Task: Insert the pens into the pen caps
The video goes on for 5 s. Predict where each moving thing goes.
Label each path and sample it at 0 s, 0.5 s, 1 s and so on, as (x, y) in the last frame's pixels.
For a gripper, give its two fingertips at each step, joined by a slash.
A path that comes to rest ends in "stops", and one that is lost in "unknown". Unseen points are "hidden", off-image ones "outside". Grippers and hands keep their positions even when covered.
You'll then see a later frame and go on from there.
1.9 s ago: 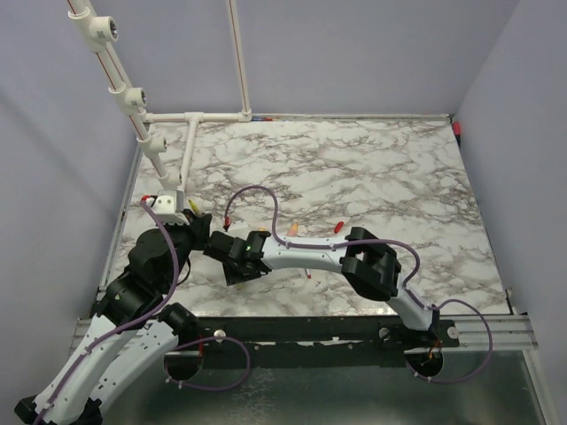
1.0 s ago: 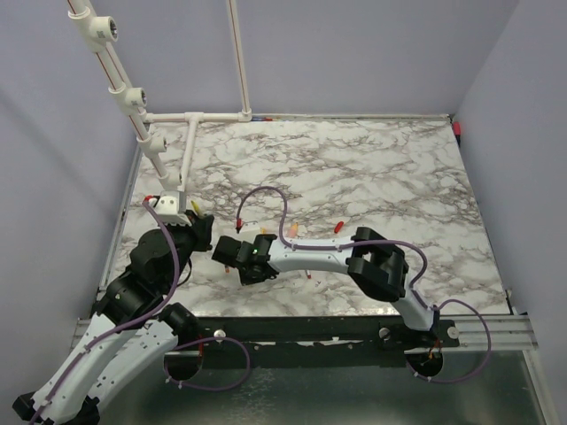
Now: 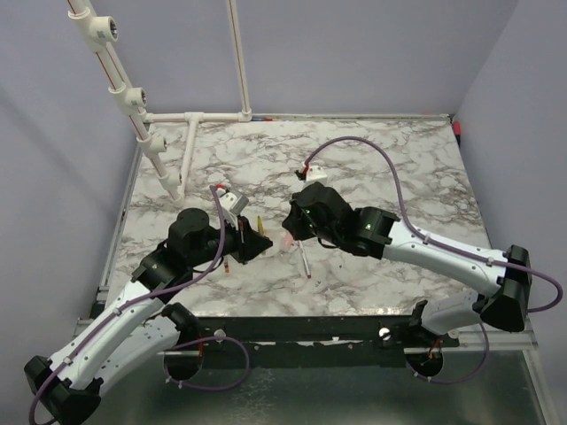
yellow pen: (261, 236) (273, 249) (277, 254) (277, 255) (277, 256) (277, 256) (277, 256) (277, 254) (278, 245) stops
clear pen cap: hidden (283, 212) (275, 219) (270, 225) (269, 230) (270, 234) (272, 237) (275, 237) (275, 225) stops
robot's left gripper: (271, 240)/(272, 241) (285, 256)/(286, 258) (288, 262)/(288, 263) (288, 263)/(288, 265) (288, 264)/(288, 265) (288, 264)/(288, 266) (288, 264)/(288, 266) (289, 262)/(289, 263) (290, 252)/(291, 253) stops
robot's right gripper: (287, 222)/(287, 222) (289, 204)/(289, 204) (275, 213)/(275, 213) (269, 217)/(269, 217) (268, 222)/(268, 222) (269, 226)/(269, 226) (273, 231)/(273, 231) (274, 232)/(274, 232) (273, 240)/(278, 232) (281, 228)/(291, 214) (269, 217)/(278, 208)

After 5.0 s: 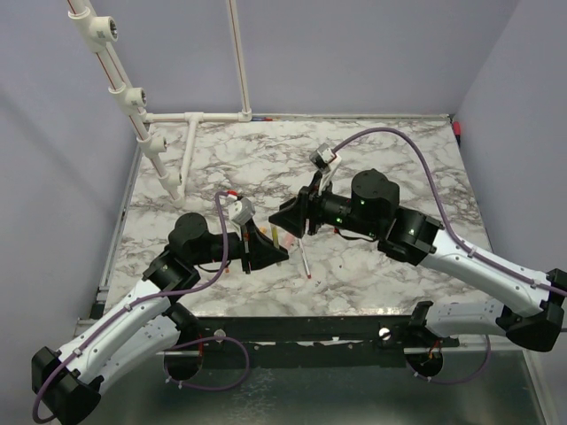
robot's left gripper: (288, 253)/(289, 254) (288, 254)/(288, 256) (287, 256)/(288, 257) (286, 256)/(287, 257) (288, 250)/(288, 251) (287, 250)/(288, 251) (286, 250)/(287, 251) (285, 252)/(285, 253) (284, 252)/(285, 253) (281, 246)/(282, 247) (257, 239)/(259, 239)
robot's right gripper: (270, 217)/(278, 208) (260, 222)/(268, 214) (261, 224)/(261, 224) (260, 225)/(260, 225) (265, 219)/(265, 219) (268, 219)/(268, 219) (270, 218)/(271, 218) (271, 217)/(271, 217) (270, 220)/(277, 216) (289, 198)/(304, 193) (310, 214)/(328, 209)

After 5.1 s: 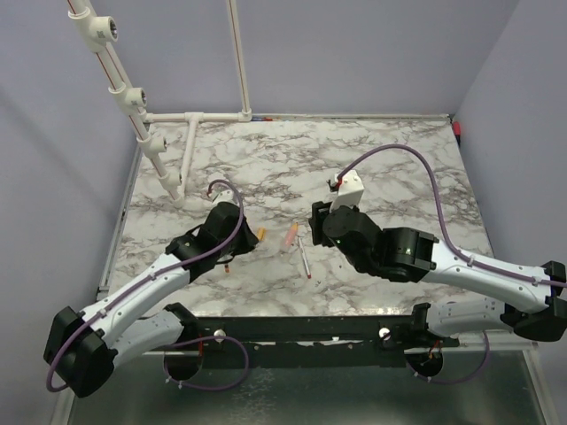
white pen with red end: (304, 258) (304, 258) (304, 258) (304, 258) (304, 258) (304, 258) (304, 258) (304, 258) (304, 258) (307, 247) (310, 236)
robot's left gripper: (255, 239)/(256, 239) (248, 246)/(250, 246) (244, 251)/(246, 251) (235, 251)/(243, 248) (240, 229)/(250, 227) (240, 220)/(258, 220) (236, 222)/(256, 223) (235, 222)/(255, 223) (234, 221)/(254, 223) (239, 223)/(258, 225) (270, 230)/(284, 236)
robot's right gripper: (311, 217)/(330, 213) (310, 230)/(329, 225) (312, 237)/(330, 231) (311, 237)/(330, 230) (308, 245)/(327, 238) (301, 253)/(318, 248) (295, 248)/(306, 244) (298, 246)/(305, 243) (301, 244)/(301, 244) (308, 234)/(308, 234) (310, 219)/(310, 219)

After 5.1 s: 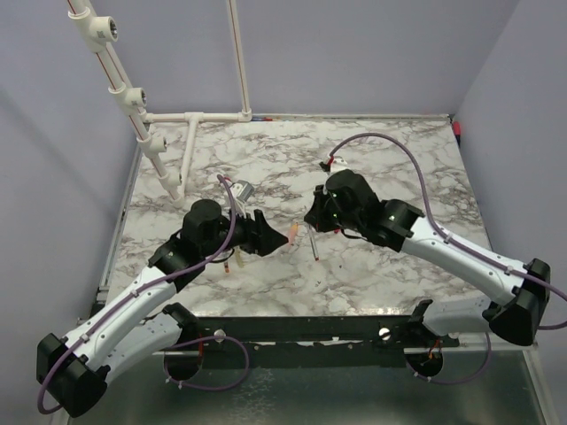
white pen with red end: (311, 235) (296, 227) (284, 228) (280, 231) (281, 235) (278, 237) (270, 238) (264, 238) stops
robot's left gripper: (274, 232)/(287, 238) (290, 230)/(297, 236) (293, 232)/(296, 238) (294, 238)/(295, 242) (295, 241)/(295, 241) (293, 242)/(293, 242) (281, 247)/(281, 247) (275, 244)/(275, 244) stops
robot's right gripper: (308, 217)/(308, 217) (293, 209)/(293, 209) (279, 209)/(279, 209) (275, 214)/(275, 214) (275, 215)/(275, 215) (288, 213)/(298, 205) (318, 205)/(338, 204) (329, 215)/(348, 219) (336, 220)/(349, 225) (338, 221)/(346, 225) (341, 222)/(341, 222)

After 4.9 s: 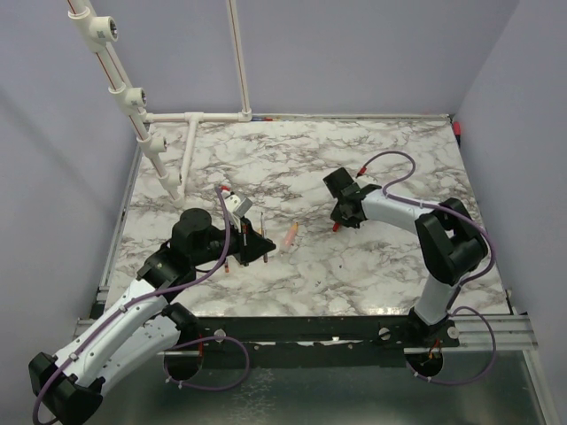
white pen with red end: (263, 237) (265, 238) (270, 242) (274, 247) (276, 250) stops
red pen cap: (337, 226) (335, 224) (320, 207) (295, 191) (279, 201) (271, 214) (269, 219) stops
robot's left gripper: (275, 244)/(275, 244) (275, 245)/(275, 245) (281, 249)/(282, 249) (286, 255)/(286, 255) (288, 260)/(288, 260) stops
robot's right gripper: (340, 222)/(341, 222) (343, 222)/(343, 222) (324, 201)/(324, 201) (295, 179)/(295, 179) (275, 191)/(275, 191) (268, 206)/(268, 206) (268, 207)/(268, 207) (267, 207)/(267, 207) (268, 208)/(268, 208) (272, 202)/(272, 202) (271, 208)/(271, 208)

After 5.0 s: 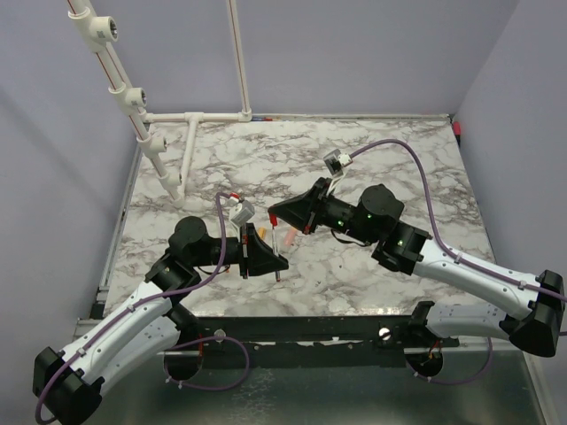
white pen with red end: (276, 253) (276, 253) (276, 254) (276, 254) (275, 252) (273, 249) (271, 248) (270, 247) (270, 246) (271, 243) (272, 241)
red pen cap: (273, 219) (273, 220) (272, 227) (273, 230) (273, 230) (271, 228) (269, 228) (268, 228) (267, 227) (271, 224) (274, 222)
robot's left gripper: (288, 263)/(288, 264) (288, 263)/(288, 264) (288, 263)/(288, 264) (289, 264)/(289, 265) (288, 261)/(288, 261) (286, 259)/(286, 259) (283, 256)/(283, 256) (282, 255)/(282, 256) (279, 253)/(279, 253) (281, 248)/(282, 248) (282, 244)/(282, 245)
robot's right gripper: (271, 208)/(271, 208) (270, 209)/(270, 209) (270, 215)/(270, 215) (274, 221)/(274, 221) (274, 229)/(281, 223) (269, 211)/(280, 203) (261, 219)/(270, 214) (263, 218)/(265, 217) (263, 218)/(263, 218) (269, 214)/(269, 214) (273, 212)/(274, 212)

